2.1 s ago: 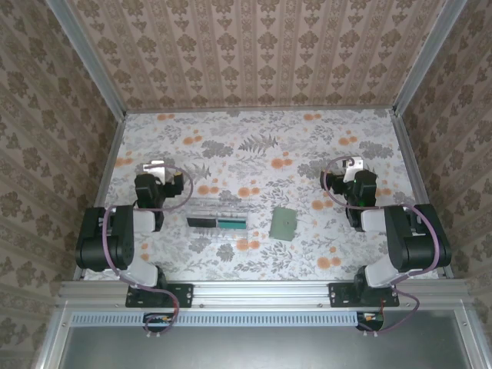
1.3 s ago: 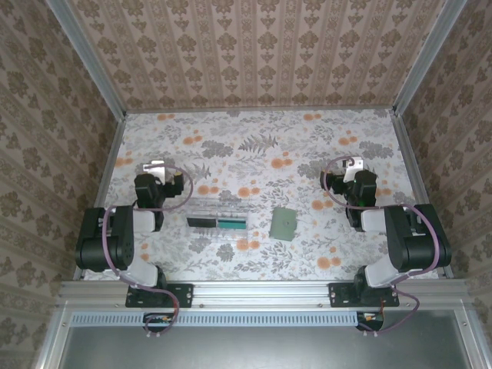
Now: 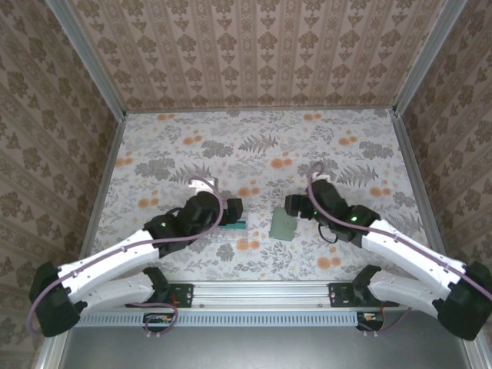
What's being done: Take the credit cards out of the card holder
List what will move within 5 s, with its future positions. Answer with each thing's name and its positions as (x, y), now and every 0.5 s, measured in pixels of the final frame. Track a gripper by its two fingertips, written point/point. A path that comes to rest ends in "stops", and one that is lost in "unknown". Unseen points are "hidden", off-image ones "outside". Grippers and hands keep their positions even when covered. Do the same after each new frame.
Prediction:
clear acrylic card rack: (217, 219) (217, 219) (217, 219) (217, 219) (217, 219) (217, 219) (217, 219) (217, 219) (216, 218) (209, 218) (206, 218)
robot's left gripper: (208, 201)/(236, 201) (211, 207)/(238, 206) (210, 208)/(237, 207) (210, 208)/(237, 207) (210, 208)/(238, 207) (210, 208)/(238, 207) (211, 209)/(238, 208) (232, 211)/(244, 211) (264, 219)/(264, 219) (280, 222)/(280, 222) (281, 224)/(281, 224)
robot's right gripper: (290, 200)/(315, 200) (281, 223)/(291, 221) (279, 225)/(289, 222) (282, 225)/(292, 222) (283, 228)/(296, 225) (280, 225)/(291, 222) (286, 223)/(287, 222) (288, 223)/(288, 223) (289, 222)/(289, 222) (288, 220)/(289, 220) (296, 219)/(296, 219)

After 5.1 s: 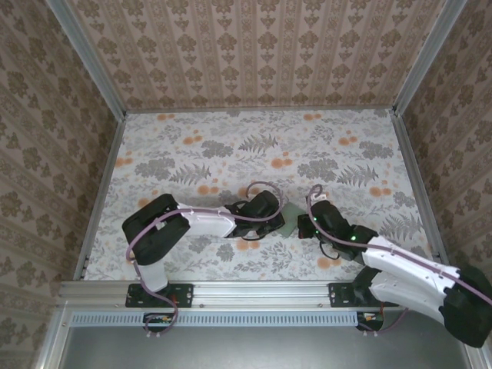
green card holder: (289, 220) (288, 220) (287, 220) (286, 219) (285, 218) (278, 220) (282, 221) (279, 221) (278, 221) (286, 223) (287, 222)
robot's left gripper: (281, 223)/(281, 223) (271, 211)/(276, 210) (262, 211)/(265, 210) (247, 214)/(250, 213) (242, 209)/(254, 206) (243, 206)/(255, 204) (250, 211)/(260, 210) (259, 210)/(268, 210) (259, 210)/(267, 210) (266, 214)/(268, 214) (267, 218)/(269, 218)
robot's right gripper: (300, 219)/(300, 219) (303, 218)/(310, 218) (286, 219)/(302, 217) (292, 222)/(303, 220) (292, 211)/(292, 211) (283, 203)/(283, 203) (308, 215)/(315, 215) (297, 205)/(309, 204) (288, 212)/(292, 212) (296, 224)/(300, 224) (297, 220)/(301, 221)

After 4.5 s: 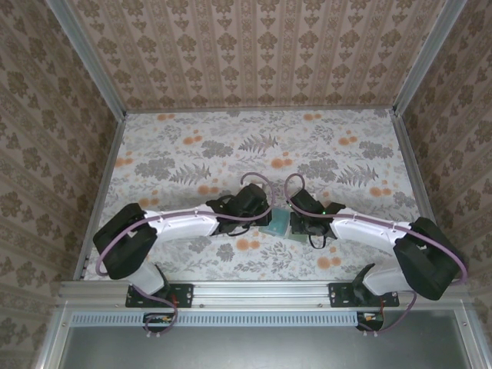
robot's left gripper: (265, 214)/(268, 214) (267, 218)/(269, 218) (271, 222)/(273, 222) (271, 221)/(273, 221) (270, 220)/(277, 220) (270, 220)/(277, 220) (274, 220)/(281, 219) (280, 218)/(286, 218) (269, 219)/(277, 219) (270, 221)/(277, 221) (276, 218)/(285, 218)
robot's right gripper: (296, 224)/(300, 224) (298, 220)/(301, 221) (296, 216)/(299, 216) (301, 214)/(308, 215) (307, 222)/(315, 223) stops

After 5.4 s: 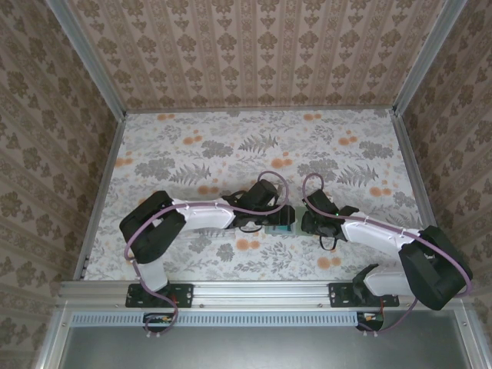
teal card with black stripe: (283, 219) (285, 219) (287, 219) (287, 220) (287, 220) (287, 221) (287, 220) (287, 220) (287, 220) (291, 220) (301, 218)
robot's left gripper: (277, 219)/(292, 218) (278, 219)/(296, 219) (282, 220)/(300, 221) (277, 215)/(293, 217) (282, 219)/(287, 220) (280, 221)/(281, 221) (278, 222)/(279, 222) stops
robot's right gripper: (307, 224)/(316, 226) (307, 222)/(320, 225) (313, 219)/(327, 223) (313, 220)/(323, 222) (304, 219)/(311, 220) (294, 219)/(299, 220) (293, 217)/(297, 218) (294, 219)/(298, 220) (292, 218)/(294, 219) (298, 218)/(298, 218) (310, 214)/(310, 214)

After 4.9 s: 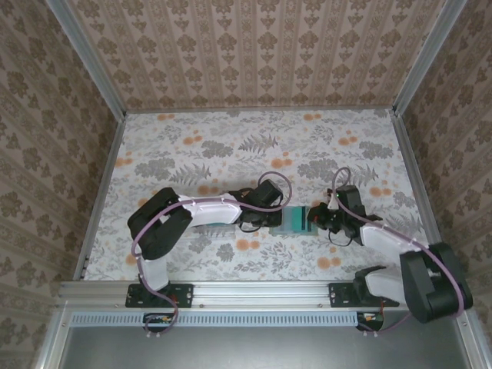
teal card with black stripe: (301, 218) (305, 217) (295, 195) (293, 191) (292, 191) (282, 194) hidden hidden hidden hidden hidden
robot's left gripper: (276, 221)/(277, 221) (274, 218)/(285, 218) (274, 196)/(282, 195) (284, 194)/(288, 193) (289, 193)/(289, 193) (271, 198)/(271, 198) (230, 204)/(231, 204) (219, 216)/(219, 217) (217, 223)/(217, 223) (217, 220)/(217, 220) (216, 217)/(216, 221)
robot's right gripper: (307, 216)/(307, 216) (312, 212)/(312, 212) (304, 193)/(304, 193) (302, 189)/(302, 189) (302, 188)/(304, 190) (295, 193)/(309, 199) (291, 195)/(309, 199) (296, 194)/(315, 196) stops

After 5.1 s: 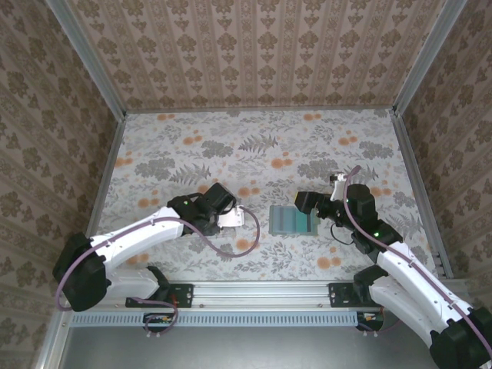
robot's left gripper: (216, 214)/(216, 221) (216, 211)/(217, 220) (219, 186)/(235, 210) (249, 196)/(263, 200) (274, 210)/(283, 210) (280, 213)/(289, 213) (287, 217)/(292, 217) (286, 217)/(292, 217) (286, 217)/(292, 217) (287, 219)/(292, 218) (289, 222)/(293, 221)
robot's right gripper: (296, 195)/(316, 197) (296, 195)/(316, 197) (296, 201)/(317, 205) (308, 214)/(313, 216) (312, 221)/(314, 221) (312, 224)/(313, 225) (306, 224)/(307, 224) (303, 217)/(305, 218) stops

